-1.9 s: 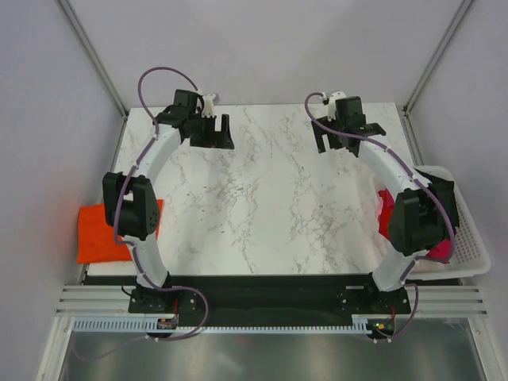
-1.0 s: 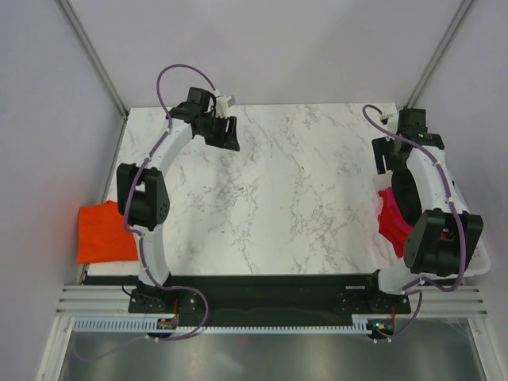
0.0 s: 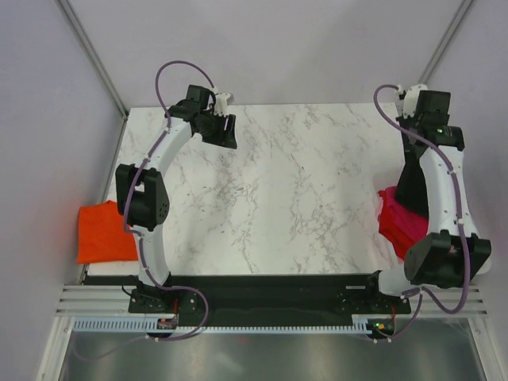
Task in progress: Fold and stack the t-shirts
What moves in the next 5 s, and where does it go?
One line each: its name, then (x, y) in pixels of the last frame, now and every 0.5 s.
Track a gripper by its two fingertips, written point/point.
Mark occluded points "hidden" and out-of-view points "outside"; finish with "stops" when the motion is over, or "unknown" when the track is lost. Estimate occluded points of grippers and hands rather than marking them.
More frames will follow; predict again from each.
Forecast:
black t-shirt: (422, 183) (342, 161) (299, 199) (291, 226) stops
robot's left gripper: (224, 144)/(236, 147) (208, 140)/(223, 144) (190, 153)/(206, 159) (180, 158)/(193, 161) (172, 160)/(184, 163) (167, 161)/(179, 163) (165, 161)/(178, 163) (159, 152)/(177, 155) (160, 167)/(180, 170) (157, 168)/(177, 170) (155, 168)/(175, 170)
robot's right gripper: (413, 141)/(413, 141) (353, 87)/(353, 87) (302, 143)/(309, 132) (274, 246)/(273, 235) (252, 258)/(250, 248) (255, 261)/(254, 252) (249, 225)/(249, 225) (247, 193)/(248, 181) (244, 246)/(242, 235) (245, 251)/(244, 244) (245, 245)/(245, 245)

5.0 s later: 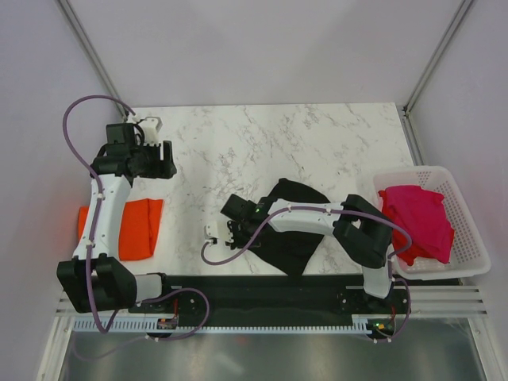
black t-shirt: (291, 226) (291, 226) (291, 226) (291, 226) (287, 224) (262, 206) (231, 183) (267, 205) (270, 206) (270, 206) (265, 199)
robot's left gripper: (155, 168)/(175, 170) (157, 173)/(176, 174) (155, 173)/(175, 174) (153, 173)/(173, 173) (152, 174)/(172, 173) (155, 174)/(174, 173) (154, 165)/(172, 164) (175, 172)/(189, 172) (209, 200)/(216, 201) (216, 207)/(221, 208) (217, 185)/(217, 185)
robot's right gripper: (245, 245)/(245, 245) (225, 172)/(226, 168) (244, 243)/(241, 232) (244, 251)/(241, 238) (241, 240)/(241, 240) (216, 150)/(216, 150) (275, 80)/(275, 80) (318, 201)/(318, 201) (324, 200)/(324, 200) (325, 199)/(325, 199) (326, 184)/(326, 184)

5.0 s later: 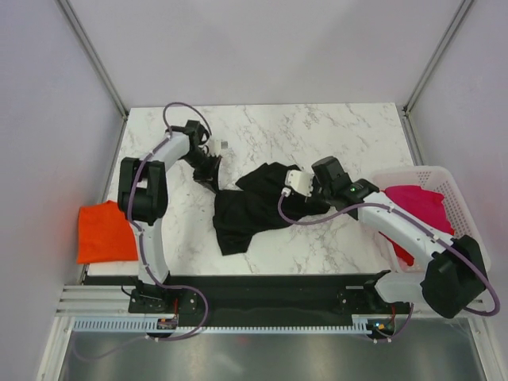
black t-shirt: (265, 202) (258, 121) (276, 193) (276, 193) (276, 193) (276, 193) (276, 193) (283, 183) (262, 103) (267, 168) (265, 120)
robot's left gripper: (218, 191)/(218, 191) (201, 118)/(201, 118) (207, 169)/(207, 169) (208, 167)/(208, 167) (210, 168)/(210, 168) (210, 167)/(210, 167) (211, 168)/(211, 168) (207, 158)/(207, 158) (184, 86)/(184, 86) (188, 131)/(188, 131) (171, 109)/(171, 109)
robot's right gripper: (326, 189)/(326, 189) (334, 122)/(334, 122) (335, 210)/(339, 197) (311, 162)/(316, 156) (326, 167)/(330, 164) (331, 171)/(337, 167) (328, 172)/(332, 170) (332, 159)/(332, 159) (374, 74)/(374, 74) (353, 135)/(353, 135) (378, 105)/(378, 105)

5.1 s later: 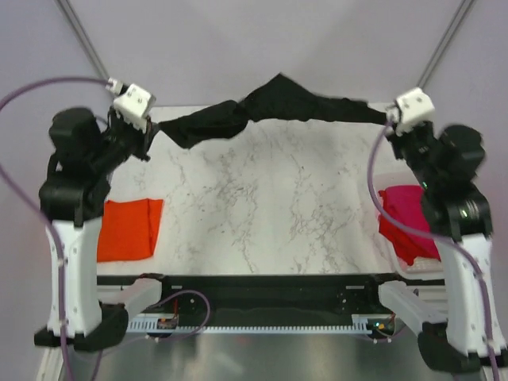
black t-shirt: (264, 112) (273, 175) (262, 144) (255, 162) (259, 174) (263, 186) (266, 192) (268, 189) (268, 199) stops
robot's left gripper: (163, 124)/(163, 124) (191, 150)/(191, 150) (156, 135)/(156, 135) (160, 124)/(160, 124) (183, 176)/(183, 176) (174, 126)/(174, 126) (182, 186)/(182, 186) (179, 168)/(179, 168) (179, 210)/(180, 213) (193, 184)/(199, 187) (203, 190)/(208, 192)
robot's right gripper: (390, 119)/(390, 119) (350, 143)/(350, 143) (363, 128)/(363, 128) (361, 124)/(361, 124) (343, 173)/(343, 173) (346, 125)/(346, 125) (342, 176)/(342, 176) (350, 141)/(350, 141) (357, 179)/(357, 179) (349, 185)/(349, 185) (347, 185)/(347, 185)

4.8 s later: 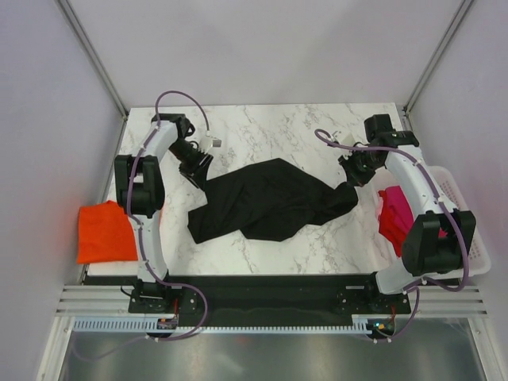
black t-shirt: (265, 201) (265, 201) (266, 200) (269, 173) (273, 156) (275, 152) (273, 177) (271, 189) (271, 189) (271, 189) (269, 175)
robot's left gripper: (200, 187)/(205, 190) (205, 190)/(209, 191) (213, 192)/(213, 192) (200, 136)/(200, 136) (181, 115)/(181, 115) (170, 97)/(170, 97) (201, 145)/(205, 147) (202, 172)/(209, 175) (207, 176)/(215, 179) (214, 179)/(218, 180) (212, 178)/(212, 178)
robot's right gripper: (348, 184)/(348, 184) (347, 184)/(347, 184) (345, 179)/(345, 179) (355, 111)/(355, 111) (373, 92)/(373, 92) (389, 84)/(389, 84) (346, 121)/(346, 121) (338, 125)/(338, 125) (338, 128)/(338, 128) (339, 129)/(339, 129) (344, 125)/(344, 125)

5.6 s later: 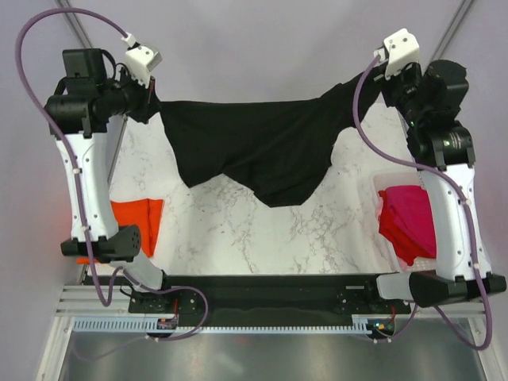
black t-shirt: (263, 138) (286, 142) (286, 179) (264, 209) (267, 208) (271, 194) (271, 190) (271, 192) (270, 197) (270, 201) (270, 204)
robot's left gripper: (162, 106)/(162, 106) (143, 116)/(143, 116) (110, 105)/(110, 105) (170, 125)/(170, 125) (199, 142)/(199, 142) (196, 128)/(196, 128) (196, 128)/(196, 128) (192, 127)/(192, 127) (192, 138)/(192, 138) (191, 152)/(191, 152) (186, 165)/(190, 168)
robot's right gripper: (386, 69)/(386, 69) (440, 87)/(440, 87) (488, 84)/(488, 84) (371, 104)/(371, 104) (341, 124)/(341, 124) (333, 106)/(333, 106) (335, 118)/(335, 118) (340, 127)/(340, 127) (344, 141)/(344, 141) (341, 172)/(341, 172) (341, 187)/(345, 183)

